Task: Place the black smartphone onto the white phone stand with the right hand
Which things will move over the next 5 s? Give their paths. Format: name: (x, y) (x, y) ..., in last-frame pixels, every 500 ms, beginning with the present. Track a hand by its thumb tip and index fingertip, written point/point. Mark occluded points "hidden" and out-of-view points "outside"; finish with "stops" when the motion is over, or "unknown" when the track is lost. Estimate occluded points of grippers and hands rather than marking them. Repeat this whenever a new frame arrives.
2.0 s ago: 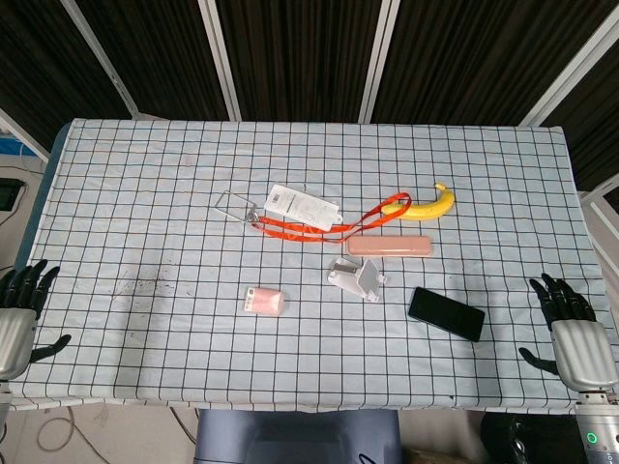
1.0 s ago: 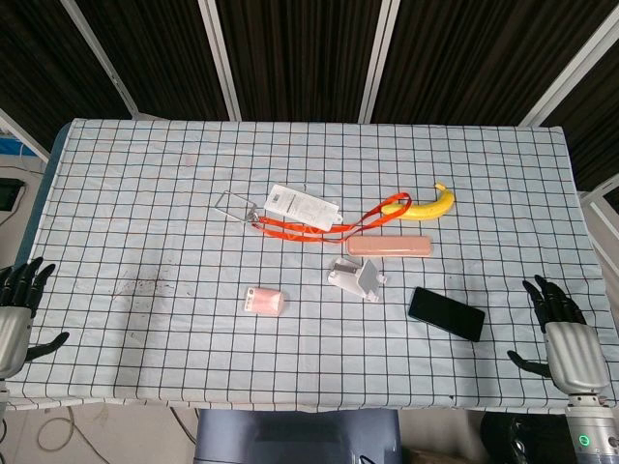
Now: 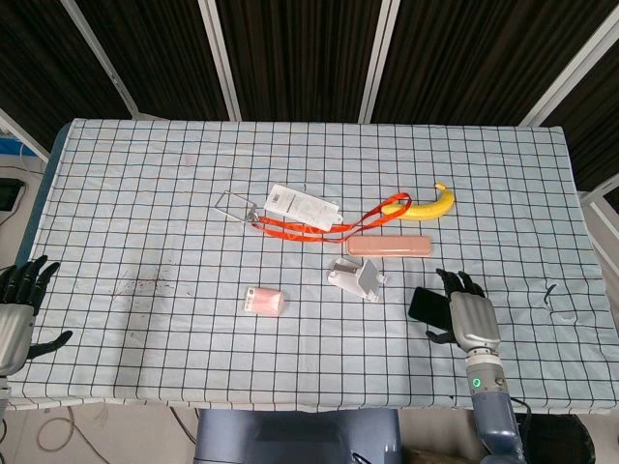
black smartphone: (446, 314) (446, 314) (446, 314) (446, 314) (446, 314) (446, 314) (446, 314) (446, 315) (443, 311) (437, 297) (411, 279)
right robot hand: (427, 333)/(437, 270) (419, 329)/(430, 269) (423, 332)/(434, 274) (430, 330)/(442, 274) (432, 330)/(443, 281) (434, 330)/(445, 287) (435, 331)/(446, 292) (435, 331)/(446, 294) (431, 326)/(442, 290) (427, 314)/(437, 278) (402, 298)/(414, 261)

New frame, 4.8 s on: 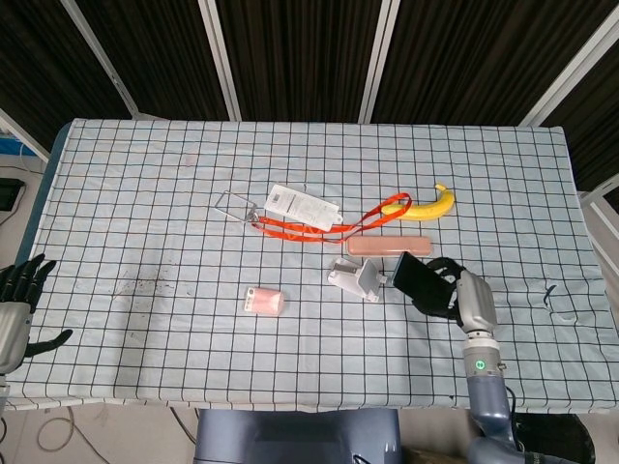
black smartphone: (425, 283) (392, 272) (382, 265) (375, 267) (374, 265) (372, 265) (371, 267) (368, 270) stops
right robot hand: (413, 302)/(426, 266) (385, 292)/(398, 254) (374, 283)/(389, 249) (367, 285)/(382, 251) (368, 282)/(380, 249) (365, 283)/(378, 250) (364, 285)/(376, 252) (359, 282)/(373, 256) (360, 281)/(374, 254) (361, 285)/(375, 253) (363, 289)/(376, 252)

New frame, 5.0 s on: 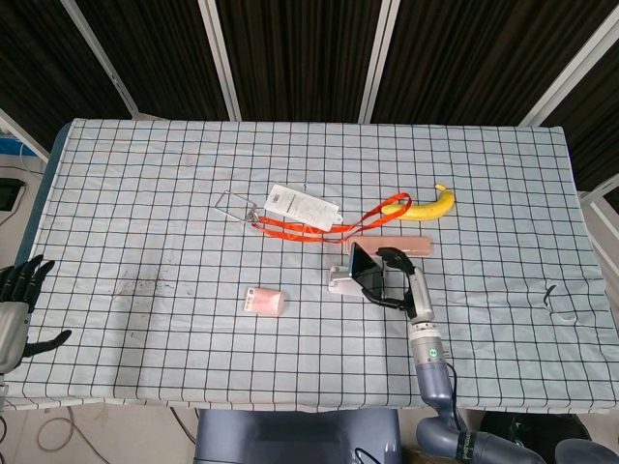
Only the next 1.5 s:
right robot hand: (363, 289)/(376, 252) (364, 301)/(395, 242) (406, 311)/(433, 244) (488, 332)/(504, 262)

